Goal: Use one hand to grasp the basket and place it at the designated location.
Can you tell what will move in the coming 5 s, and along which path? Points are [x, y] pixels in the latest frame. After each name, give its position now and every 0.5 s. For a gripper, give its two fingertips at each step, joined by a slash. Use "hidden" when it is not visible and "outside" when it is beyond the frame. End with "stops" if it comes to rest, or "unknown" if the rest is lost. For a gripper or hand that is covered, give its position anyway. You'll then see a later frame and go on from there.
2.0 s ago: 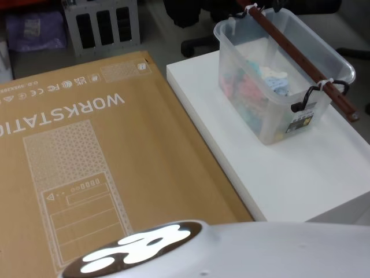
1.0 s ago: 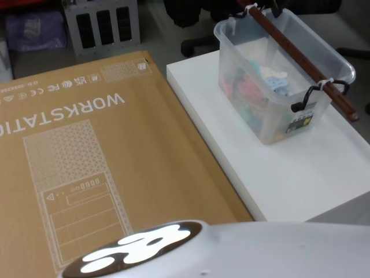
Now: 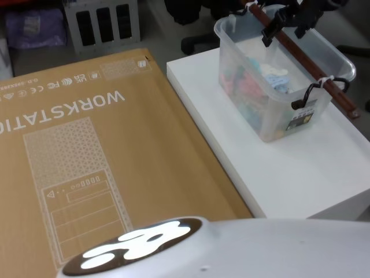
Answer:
clear plastic basket with brown handle: [281, 74] [281, 74] [281, 74] [281, 74] [280, 69] [277, 60] [274, 48] [261, 45] [238, 55] [214, 67] [188, 84]
robot's right gripper: [289, 59]/[271, 28] [285, 62]/[268, 33] [283, 60]/[270, 38] [280, 52]/[275, 43] [280, 49]/[276, 42] [279, 34]/[274, 26] [274, 14]/[268, 6] [261, 9]/[253, 0] [239, 26]/[229, 19] [217, 44]/[205, 38] [193, 68]/[180, 64]

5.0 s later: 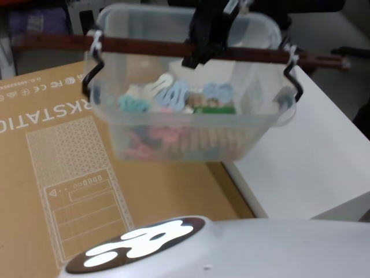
clear plastic basket with brown handle: [188, 84] [172, 119] [155, 149] [150, 165] [146, 173] [145, 177] [145, 180] stops
robot's right gripper: [193, 68]/[180, 64] [178, 105]/[165, 104] [166, 134]/[153, 134] [155, 153]/[143, 154] [151, 161]/[140, 162] [149, 168]/[138, 170] [151, 175]/[140, 177] [152, 178]/[141, 180] [156, 164]/[129, 168] [169, 145]/[122, 147] [175, 123]/[127, 120]

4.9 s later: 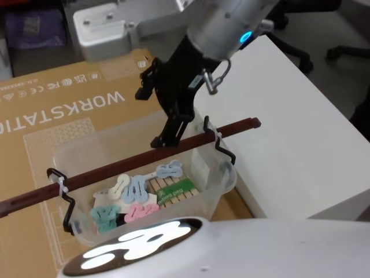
clear plastic basket with brown handle: [144, 182] [144, 182] [144, 182] [144, 182] [144, 182] [144, 182] [144, 182] [145, 174] [147, 168] stops
robot's right gripper: [174, 127]/[126, 125] [174, 121]/[125, 116] [168, 134]/[120, 133] [168, 146]/[122, 148] [168, 153]/[122, 155] [168, 155]/[123, 159] [163, 155]/[127, 158] [152, 152]/[136, 152] [150, 145]/[139, 145] [150, 136]/[138, 135] [151, 134]/[137, 133]

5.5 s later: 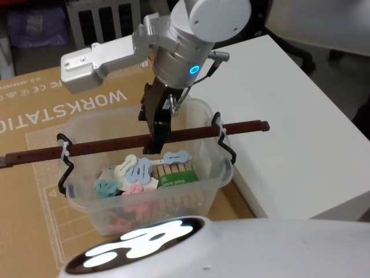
clear plastic basket with brown handle: [147, 164] [146, 164] [145, 164] [145, 166] [145, 162] [145, 153] [149, 134] [162, 100] [186, 73] [219, 58] [247, 49]
robot's right gripper: [163, 141]/[128, 140] [172, 150]/[129, 150] [169, 152]/[130, 152] [158, 150]/[138, 150] [154, 147]/[143, 147] [154, 140]/[144, 140] [159, 120]/[148, 118] [174, 81]/[163, 76] [200, 41]/[191, 34] [234, 26]/[226, 18] [263, 24]/[256, 16]

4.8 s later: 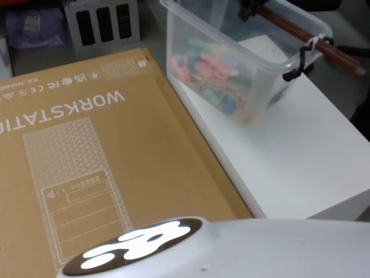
clear plastic basket with brown handle: [238, 49] [261, 50] [283, 51] [294, 60] [295, 73] [288, 81] stops
robot's right gripper: [250, 24]/[243, 16] [276, 26]/[270, 18] [289, 29]/[284, 21] [297, 39]/[293, 31] [296, 51]/[291, 44] [290, 65]/[285, 58] [289, 73]/[283, 66] [295, 67]/[280, 45] [305, 53]/[285, 21] [311, 39]/[292, 4] [311, 39]/[292, 4]

